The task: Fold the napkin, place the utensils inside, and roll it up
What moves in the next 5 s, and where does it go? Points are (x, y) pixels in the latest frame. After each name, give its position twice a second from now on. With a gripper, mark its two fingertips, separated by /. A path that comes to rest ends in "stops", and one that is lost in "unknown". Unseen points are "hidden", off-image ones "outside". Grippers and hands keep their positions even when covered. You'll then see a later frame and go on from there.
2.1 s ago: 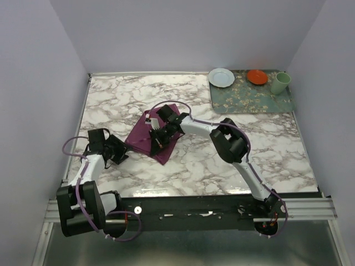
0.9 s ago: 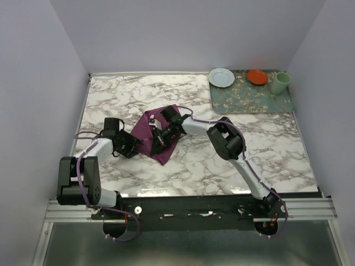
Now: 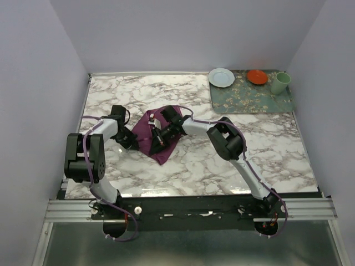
robot's left gripper: (139, 149)/(139, 149) (139, 149)/(139, 149) (139, 149)/(139, 149) (139, 149)/(139, 149) (139, 149)/(139, 149) (139, 149)/(139, 149) (139, 148)/(139, 148) (139, 148)/(139, 148) (138, 148)/(139, 148) (130, 139)/(138, 133) (141, 148)/(143, 147)
robot's right gripper: (150, 155)/(150, 155) (148, 147)/(152, 145) (143, 160)/(149, 150) (147, 156)/(153, 148) (145, 158)/(151, 149) (145, 156)/(150, 149) (145, 158)/(150, 152) (146, 156)/(150, 152) (147, 152)/(147, 152) (148, 152)/(148, 152) (151, 153)/(151, 153)

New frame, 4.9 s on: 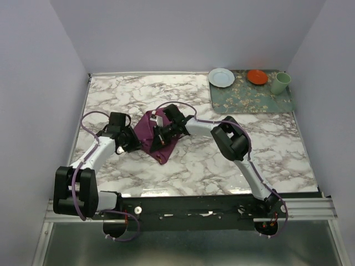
robot's left gripper: (140, 147)/(142, 146) (145, 146)/(145, 146) (146, 147)/(146, 147) (147, 145)/(147, 145) (147, 145)/(147, 145) (147, 145)/(147, 145) (147, 145)/(147, 145) (147, 145)/(147, 145) (147, 145)/(147, 145) (147, 145)/(147, 145) (139, 139)/(142, 136)
robot's right gripper: (151, 153)/(151, 153) (152, 153)/(152, 153) (152, 153)/(152, 153) (153, 149)/(155, 150) (156, 147)/(163, 142) (157, 164)/(165, 152) (158, 161)/(165, 149) (157, 161)/(165, 149) (153, 162)/(160, 151) (155, 153)/(155, 153) (154, 151)/(154, 151)

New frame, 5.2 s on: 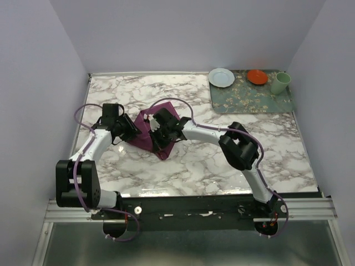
robot's left gripper: (136, 135)/(141, 132) (140, 149)/(145, 146) (141, 155)/(147, 147) (143, 153)/(146, 149) (143, 151)/(145, 148) (143, 149)/(143, 149) (143, 149)/(143, 149) (142, 149)/(142, 149) (142, 149)/(142, 149) (140, 149)/(140, 149) (137, 143)/(140, 139)
robot's right gripper: (154, 151)/(154, 151) (152, 153)/(152, 153) (153, 155)/(153, 155) (153, 155)/(153, 155) (153, 155)/(153, 155) (153, 154)/(154, 154) (153, 153)/(159, 150) (153, 162)/(159, 154) (155, 161)/(160, 154) (157, 153)/(157, 153) (157, 150)/(157, 150)

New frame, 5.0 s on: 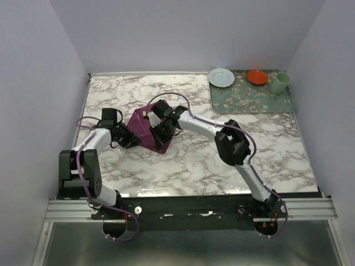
robot's right gripper: (157, 150)/(157, 150) (154, 151)/(154, 151) (155, 151)/(155, 151) (155, 150)/(155, 150) (155, 151)/(155, 151) (155, 150)/(155, 150) (153, 144)/(158, 143) (153, 135)/(155, 134) (154, 149)/(154, 149) (158, 148)/(158, 148) (153, 144)/(156, 142)

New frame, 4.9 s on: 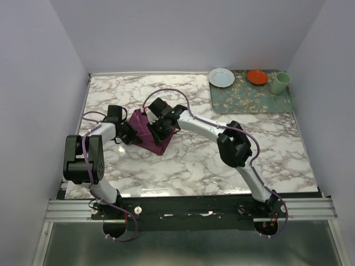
robot's right gripper: (156, 144)/(157, 144) (144, 148)/(146, 145) (146, 150)/(149, 146) (146, 151)/(150, 145) (148, 146)/(148, 146) (146, 147)/(146, 147) (147, 152)/(151, 147) (144, 152)/(149, 145) (145, 150)/(150, 143) (147, 145)/(147, 145) (144, 149)/(144, 149)

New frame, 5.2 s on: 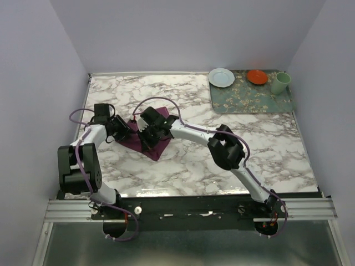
purple napkin: (149, 134) (149, 138) (149, 140) (151, 142) (154, 145) stops
robot's left gripper: (131, 136)/(135, 132) (128, 151)/(133, 144) (131, 159)/(136, 151) (134, 156)/(135, 154) stops
robot's right gripper: (143, 152)/(143, 152) (145, 156)/(145, 156) (146, 158)/(146, 158) (146, 159)/(146, 159) (146, 158)/(148, 158) (142, 156)/(148, 151) (140, 162)/(146, 157) (141, 163)/(147, 157) (140, 162)/(144, 157) (142, 166)/(146, 161) (145, 161)/(145, 161)

